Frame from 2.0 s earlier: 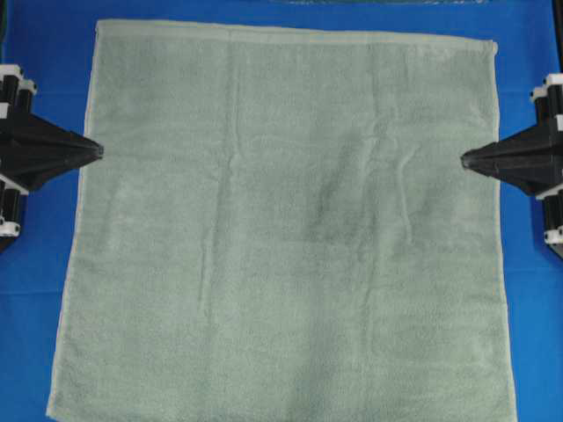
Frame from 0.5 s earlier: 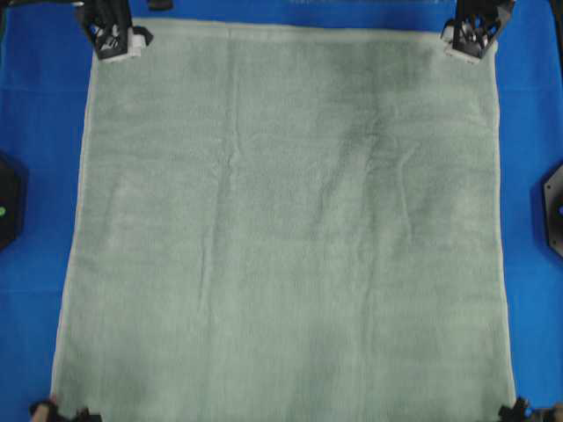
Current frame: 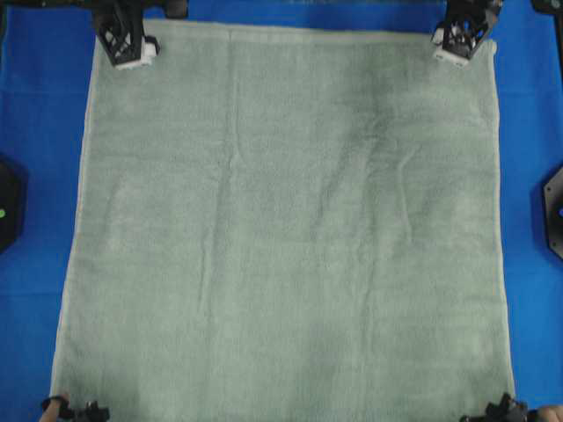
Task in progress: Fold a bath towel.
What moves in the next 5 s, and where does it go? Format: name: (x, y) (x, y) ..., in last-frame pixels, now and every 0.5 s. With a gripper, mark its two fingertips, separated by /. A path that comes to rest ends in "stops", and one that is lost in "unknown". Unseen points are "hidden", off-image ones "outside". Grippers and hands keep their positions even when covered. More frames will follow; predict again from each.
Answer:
light green bath towel: (287, 231) (287, 231) (287, 231) (286, 234) (285, 278) (284, 310) (285, 323) stops
robot's left gripper: (150, 3)/(159, 54) (165, 37)/(166, 47) (152, 37)/(153, 44) (130, 38)/(131, 46) (120, 212)/(120, 220) (114, 371)/(112, 380) outside (118, 416)/outside (125, 349)/(110, 409) (107, 216)/(107, 272) (113, 214)/(115, 263)
robot's right gripper: (432, 48)/(449, 4) (435, 44)/(442, 30) (436, 41)/(443, 27) (444, 39)/(453, 23) (444, 237)/(448, 220) (467, 401)/(470, 381) outside outside outside/(482, 372) (479, 273)/(502, 225) (467, 248)/(489, 205)

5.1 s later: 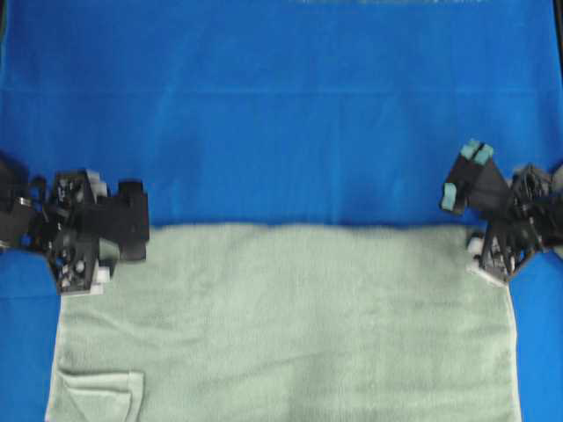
light green bath towel: (285, 326) (285, 324) (284, 292) (291, 236) (301, 206) (351, 215) (362, 222) (323, 219) (283, 215) stops
robot's left gripper: (116, 215)/(118, 264) (119, 239)/(120, 252) (96, 209)/(98, 224) (62, 230)/(64, 248) (126, 368)/(125, 390) outside outside (131, 293)/(132, 308) (107, 249)/(110, 262) (78, 210)/(92, 265) (72, 202)/(86, 256)
robot's right gripper: (463, 249)/(484, 207) (463, 240)/(472, 222) (468, 206)/(479, 186) (476, 130)/(493, 104) outside outside (540, 23)/outside outside outside (392, 23)/outside (434, 62)/(472, 22)

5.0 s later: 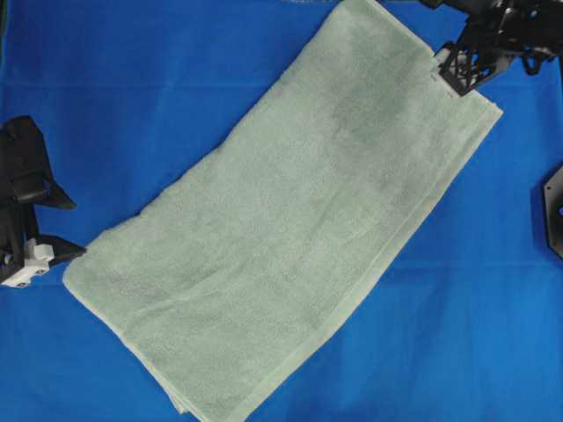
light green bath towel: (283, 215) (283, 215) (284, 215) (276, 221) (257, 234) (240, 251) stops
robot's left gripper: (72, 202)/(86, 256) (73, 203)/(87, 257) (73, 203)/(87, 257) (73, 203)/(87, 257) (74, 203)/(88, 257) (77, 204)/(88, 259) (77, 203)/(88, 259) (95, 208)/(92, 269) (129, 292)/(88, 343) (177, 331)/(135, 371) (175, 347)/(163, 357)
robot's right gripper: (434, 62)/(472, 22) (423, 84)/(455, 49) (432, 79)/(447, 64) (430, 81)/(447, 65) (345, 175)/(359, 156) (281, 256)/(291, 233) (270, 260)/(281, 237) (284, 262)/(309, 209) (340, 200)/(370, 153) (346, 196)/(376, 151) (360, 196)/(389, 150)

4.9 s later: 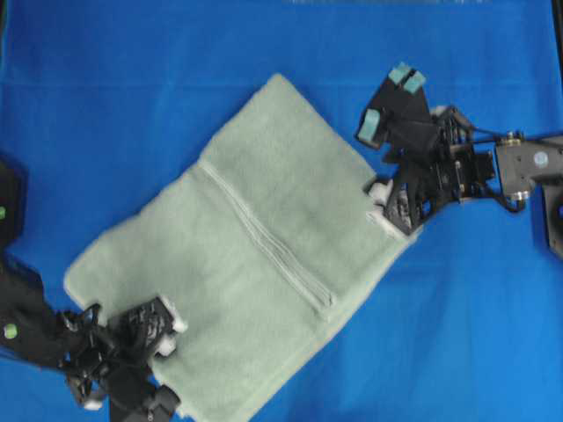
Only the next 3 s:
light green bath towel: (240, 251) (246, 246) (270, 224) (298, 195) (301, 196) (307, 197) (309, 197)
robot's left gripper: (179, 344)/(156, 365) (170, 318)/(161, 325) (227, 247)/(217, 252) (363, 156)/(353, 160) (377, 167)/(367, 180) (385, 140)/(357, 195) (314, 101)/(305, 174)
robot's right gripper: (356, 196)/(386, 151) (384, 193)/(414, 148) (423, 187)/(453, 141) (426, 194)/(454, 146) (425, 195)/(451, 147) (428, 191)/(454, 142) (423, 175)/(449, 122)

